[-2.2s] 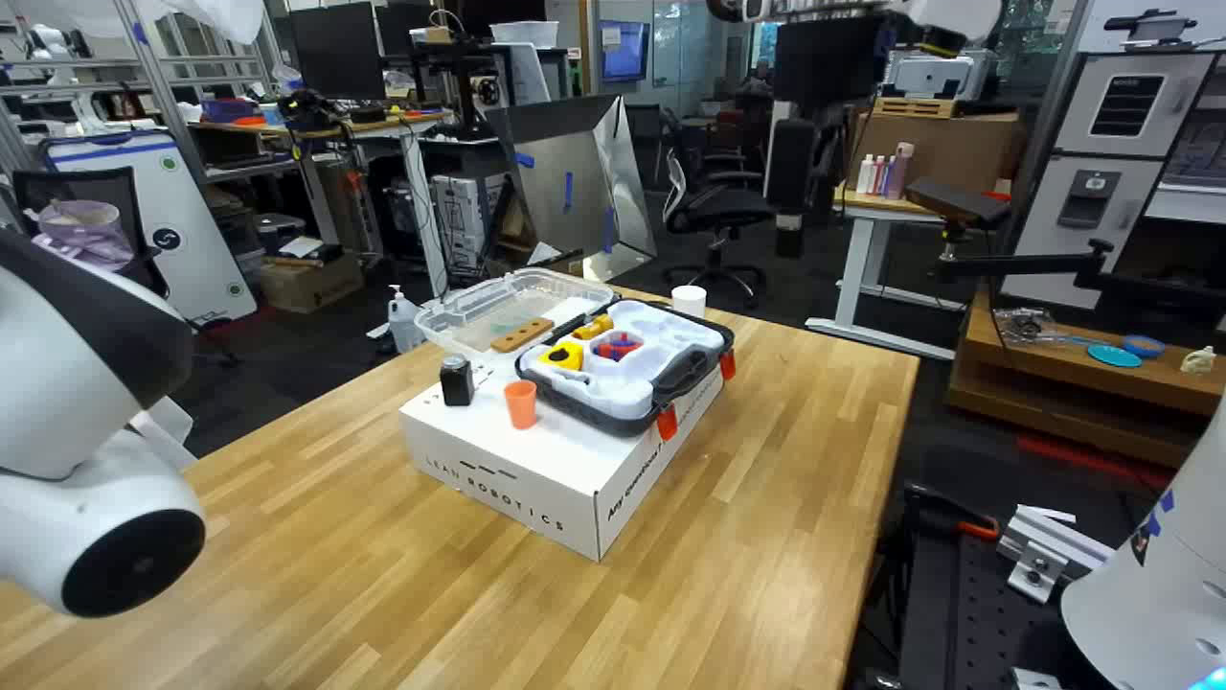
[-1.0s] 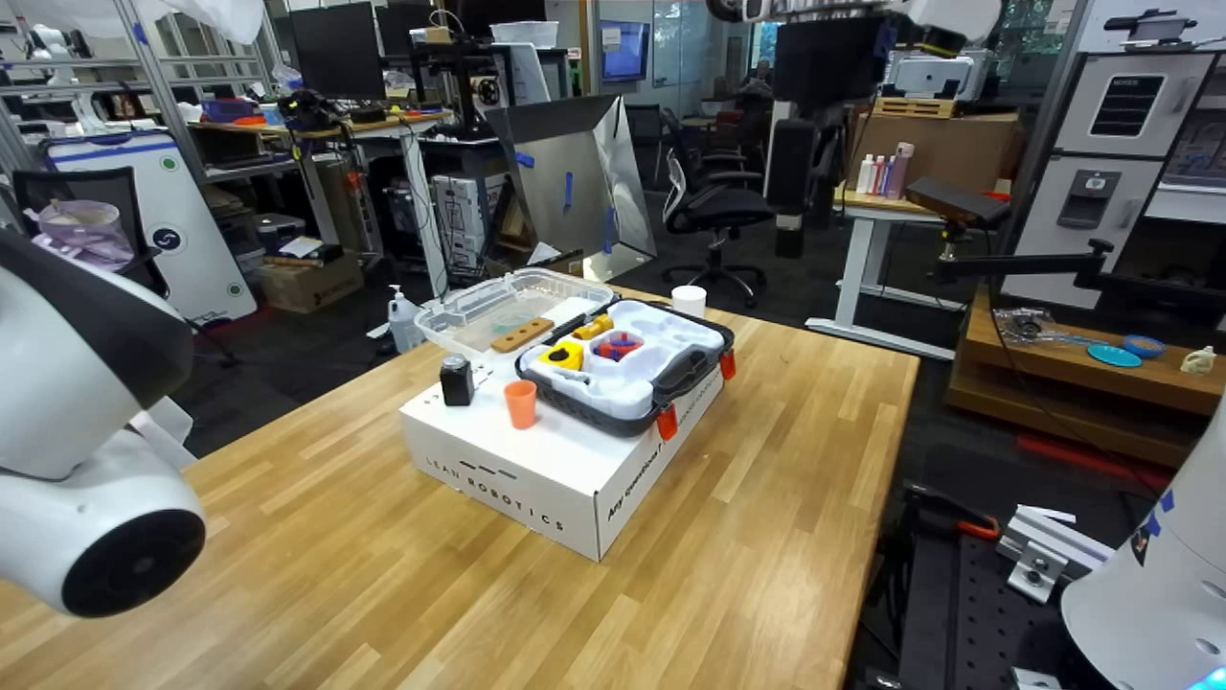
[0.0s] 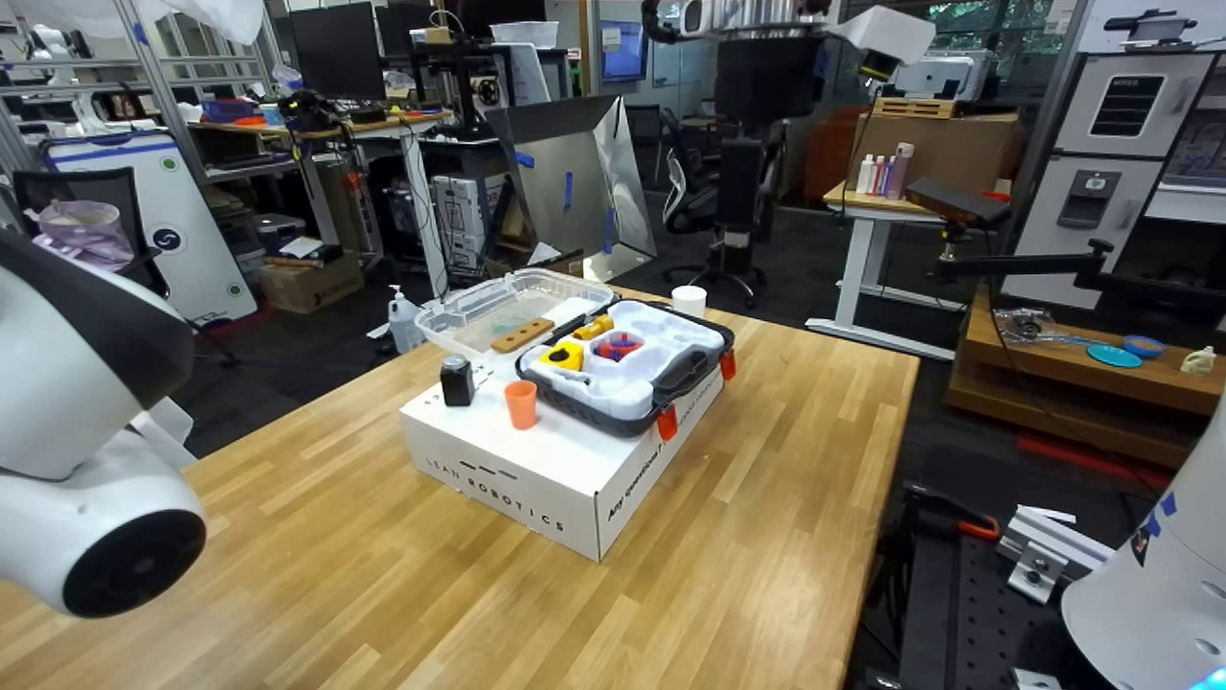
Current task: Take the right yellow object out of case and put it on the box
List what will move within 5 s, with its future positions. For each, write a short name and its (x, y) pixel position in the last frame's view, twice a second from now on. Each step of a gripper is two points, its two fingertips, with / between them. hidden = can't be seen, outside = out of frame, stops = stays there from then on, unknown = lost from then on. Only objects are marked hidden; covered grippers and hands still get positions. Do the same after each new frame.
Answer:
gripper: (755, 241)/(737, 270) (753, 241)/(735, 270) (697, 238)/(678, 272) (658, 244)/(635, 280) (658, 243)/(635, 279) (636, 246)/(604, 281) (590, 244)/(545, 277) (583, 235)/(536, 268) (579, 232)/(530, 263) (581, 237)/(531, 264) (604, 236)/(550, 257)

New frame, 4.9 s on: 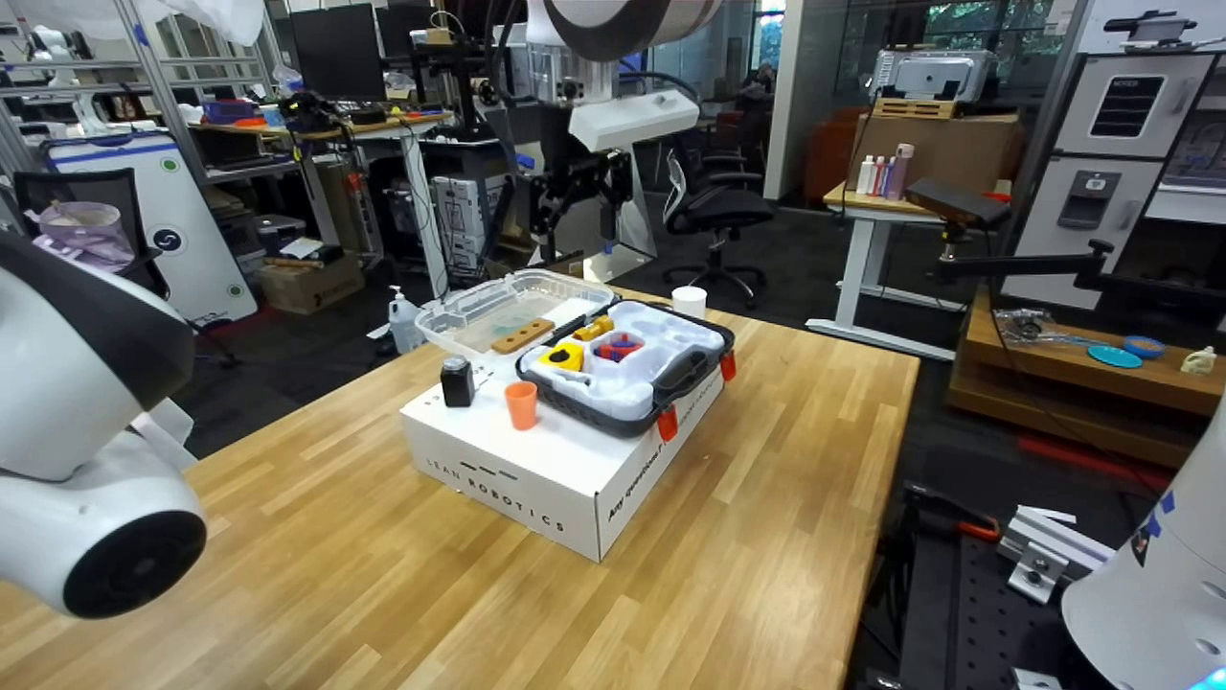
gripper: (603, 236)/(550, 257) (603, 237)/(547, 255) (606, 241)/(546, 257) (613, 256)/(546, 262) (613, 256)/(545, 261) (613, 267)/(548, 268) (608, 269)/(548, 264) (603, 270)/(542, 265) (612, 273)/(553, 267) (625, 285)/(569, 279) (632, 297)/(578, 292)

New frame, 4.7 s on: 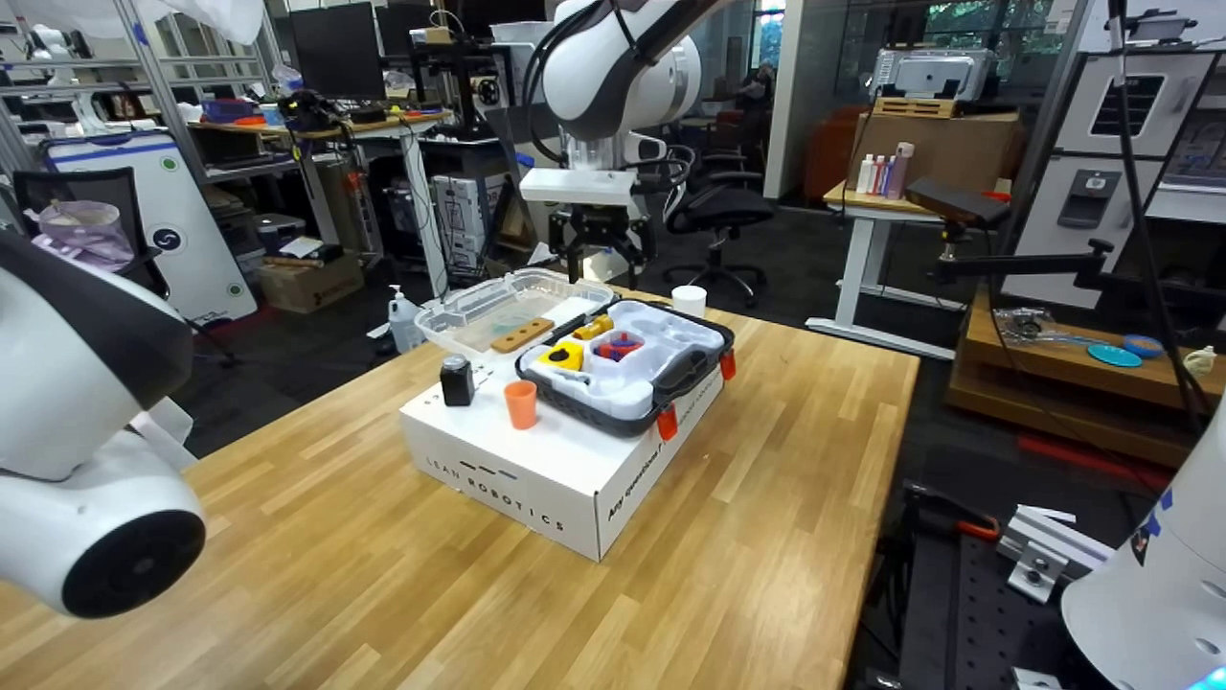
gripper: (631, 287)/(576, 281) (628, 303)/(576, 298) (615, 307)/(565, 300) (619, 315)/(568, 308) (622, 316)/(571, 308) (624, 326)/(573, 318) stops

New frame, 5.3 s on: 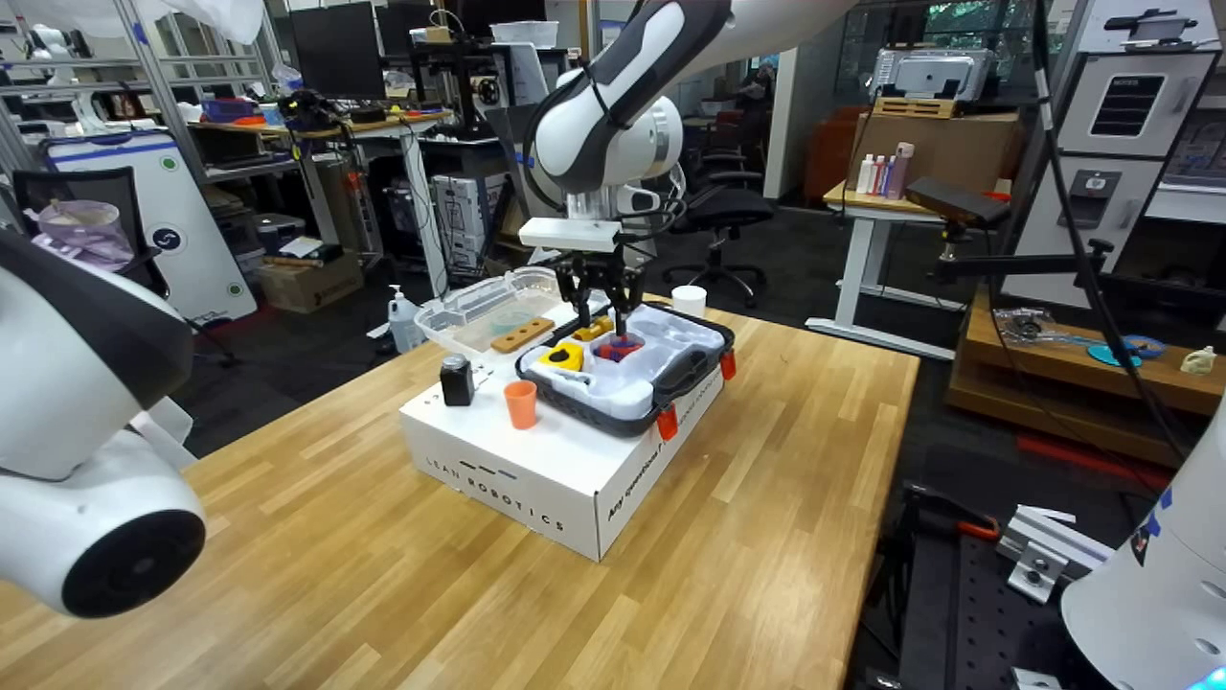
yellow toy bolt: (594, 328) (596, 329) (600, 332) (589, 318) (577, 293) (579, 294) (581, 319) (584, 348) (590, 370) (597, 402) (584, 420)
gripper: (620, 333)/(586, 327) (605, 333)/(596, 331) (604, 332)/(596, 331) (594, 319)/(585, 317) (581, 292)/(572, 290) (588, 288)/(578, 286) (589, 309)/(576, 308) (588, 338)/(575, 339) (594, 363)/(583, 368) (602, 395)/(594, 402) (588, 413)/(579, 420)

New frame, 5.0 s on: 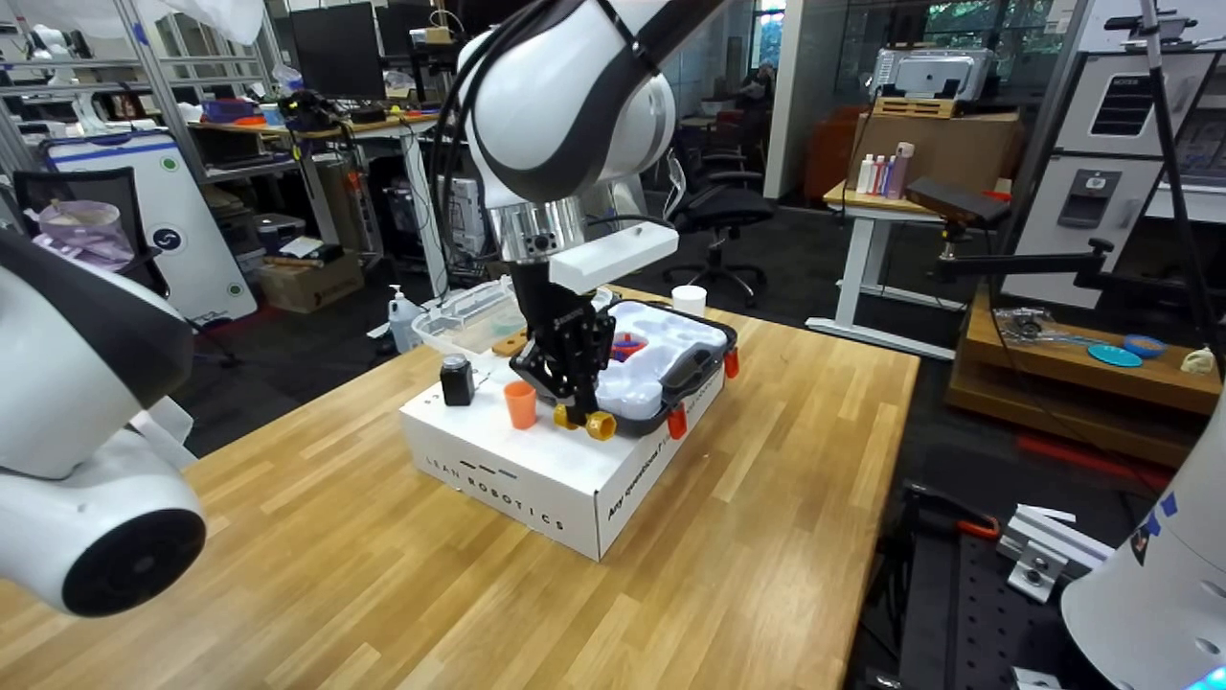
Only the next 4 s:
yellow toy bolt: (584, 420) (574, 441) stops
gripper: (588, 413)/(579, 420) (580, 434)/(571, 441) (563, 441)/(553, 448) (576, 430)/(557, 441) (584, 420)/(548, 442) (587, 415)/(543, 442) (588, 379)/(530, 409) (595, 362)/(534, 388) (636, 312)/(571, 329)

